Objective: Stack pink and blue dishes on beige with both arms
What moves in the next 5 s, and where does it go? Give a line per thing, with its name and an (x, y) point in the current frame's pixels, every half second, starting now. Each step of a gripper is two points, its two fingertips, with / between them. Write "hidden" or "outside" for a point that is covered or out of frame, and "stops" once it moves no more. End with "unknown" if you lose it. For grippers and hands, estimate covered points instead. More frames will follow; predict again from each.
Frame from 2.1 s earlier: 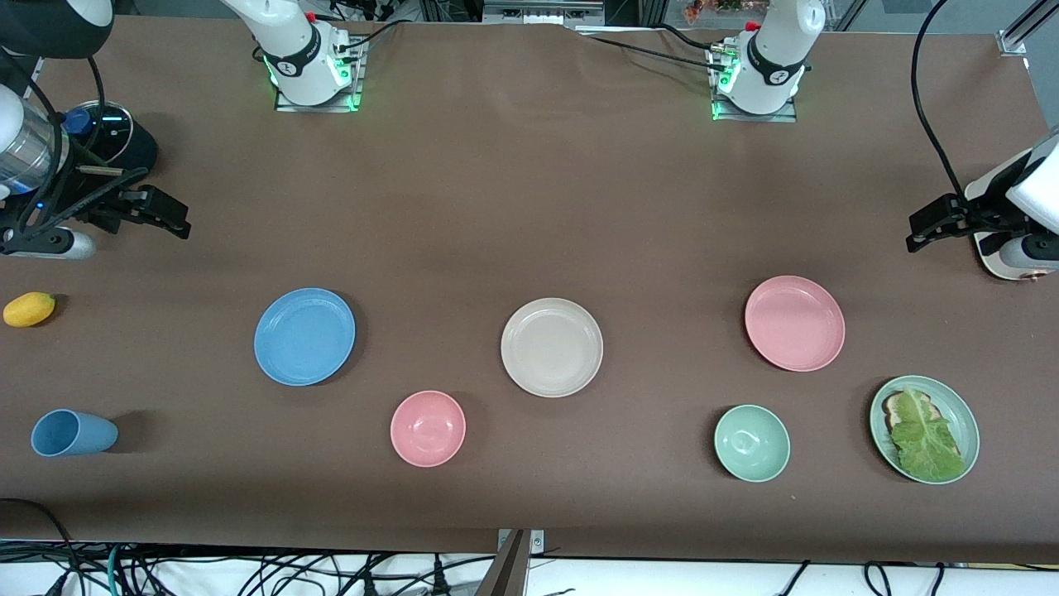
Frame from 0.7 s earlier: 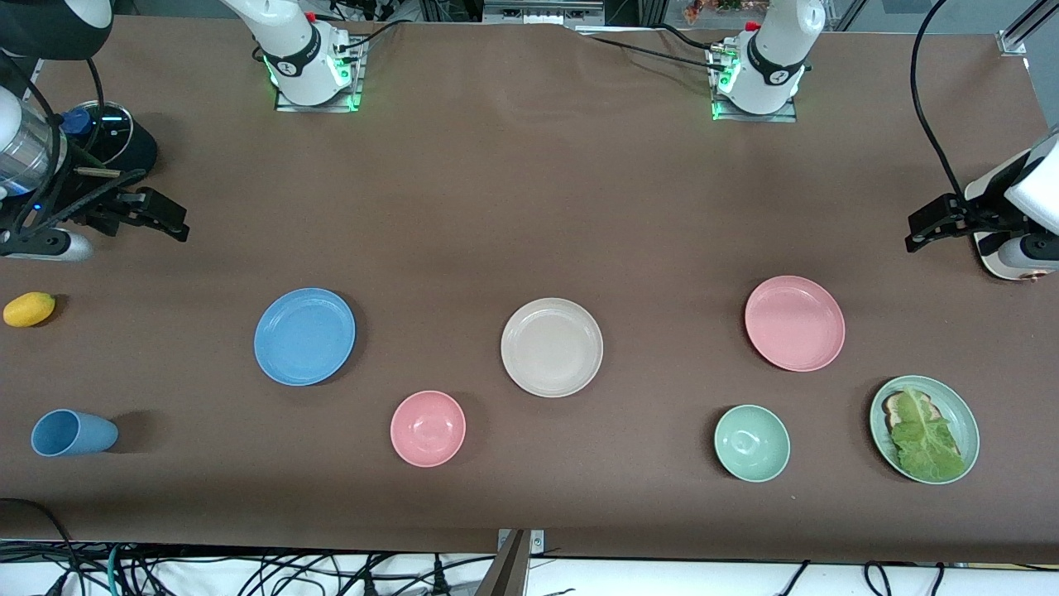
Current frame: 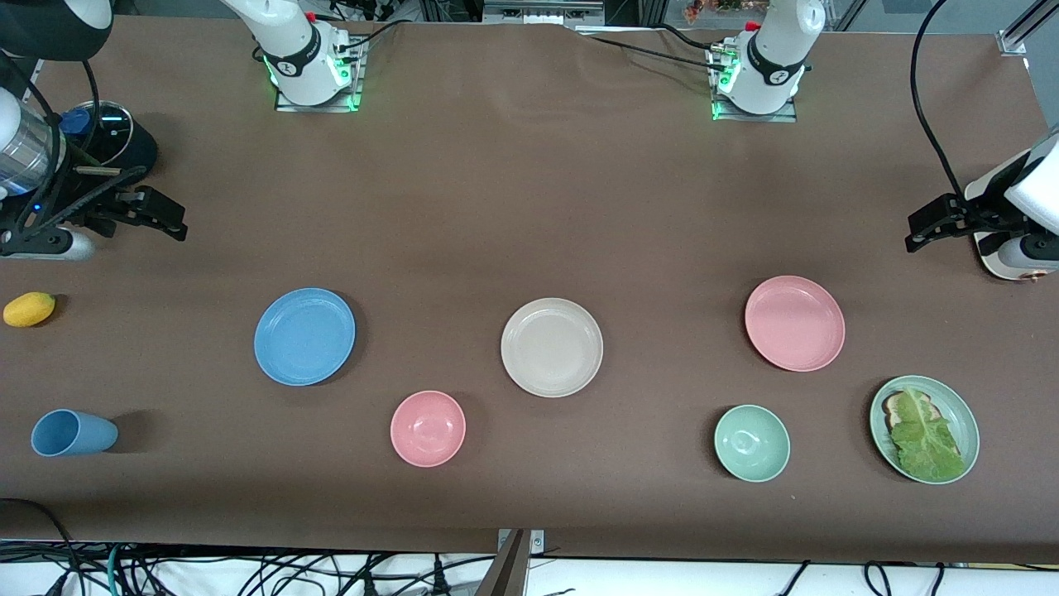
robot's left gripper: (910, 245)/(978, 248) (910, 245)/(978, 248) (910, 245)/(978, 248) (908, 246)/(975, 250) (879, 268)/(939, 270) (865, 307)/(916, 305) (838, 325)/(883, 323) (821, 321)/(864, 320) (827, 320)/(848, 319) (838, 321)/(841, 321) (846, 308)/(848, 308)
robot's right gripper: (115, 232)/(180, 236) (111, 233)/(177, 236) (111, 233)/(177, 236) (111, 233)/(178, 236) (121, 243)/(186, 246) (152, 266)/(213, 265) (207, 311)/(259, 308) (220, 336)/(266, 335) (231, 345)/(273, 344) (238, 344)/(275, 343) (249, 344)/(276, 344)

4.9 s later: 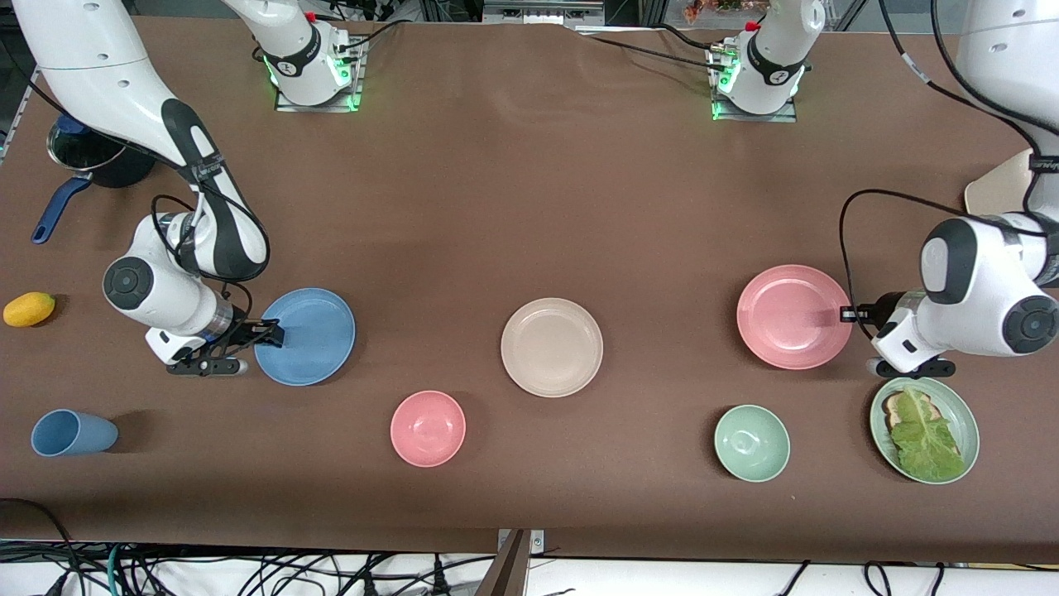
pink plate: (794, 316) (740, 316) (643, 328) (581, 342) (564, 346) (556, 346) (553, 346) (553, 346) (553, 346) (553, 346) hidden
blue plate: (304, 336) (308, 338) (306, 343) (297, 348) (321, 346) (387, 339) (477, 339) (545, 340) (560, 342) stops
robot's left gripper: (845, 312)/(848, 312) (798, 305)/(800, 304) (682, 318)/(685, 317) (623, 329)/(625, 329) (615, 343)/(638, 337) (677, 366)/(721, 349) (770, 364)/(816, 351) (825, 344)/(874, 335) (864, 301)/(921, 292) (884, 255)/(946, 249) (894, 243)/(961, 249)
robot's right gripper: (246, 343)/(277, 343) (261, 344)/(268, 344) (255, 344)/(259, 344) (240, 348)/(242, 348) (242, 349)/(244, 349) (303, 339)/(305, 339) (422, 330)/(425, 331) (494, 325)/(496, 326) (511, 327)/(513, 328) stops

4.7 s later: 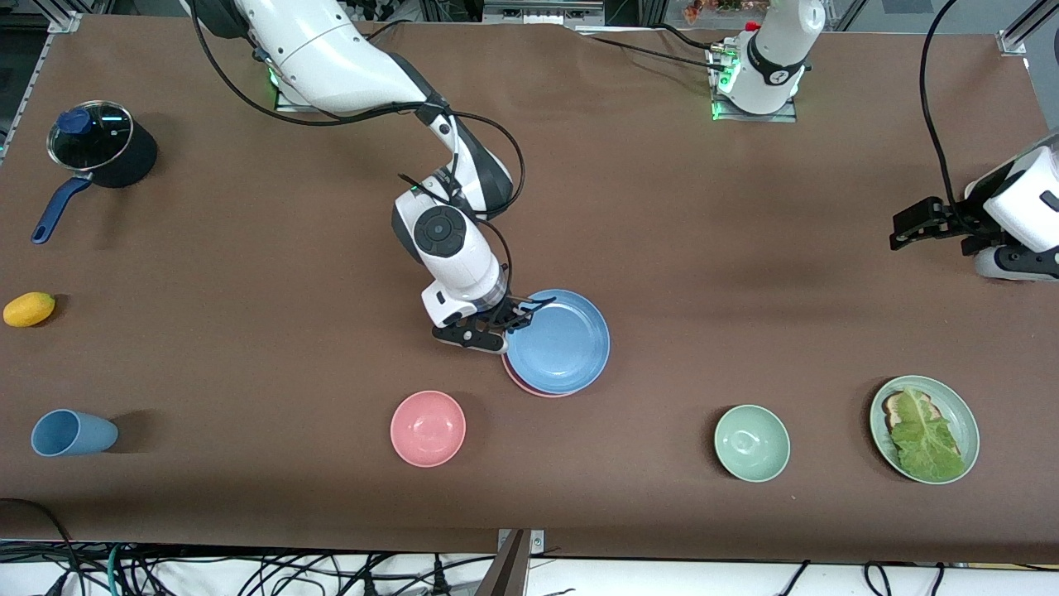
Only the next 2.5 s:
robot's right gripper: (508, 329)/(510, 329) (498, 330)/(517, 333) (440, 333)/(486, 343) (316, 329)/(369, 336) (196, 262)/(256, 266) (134, 234)/(195, 236)

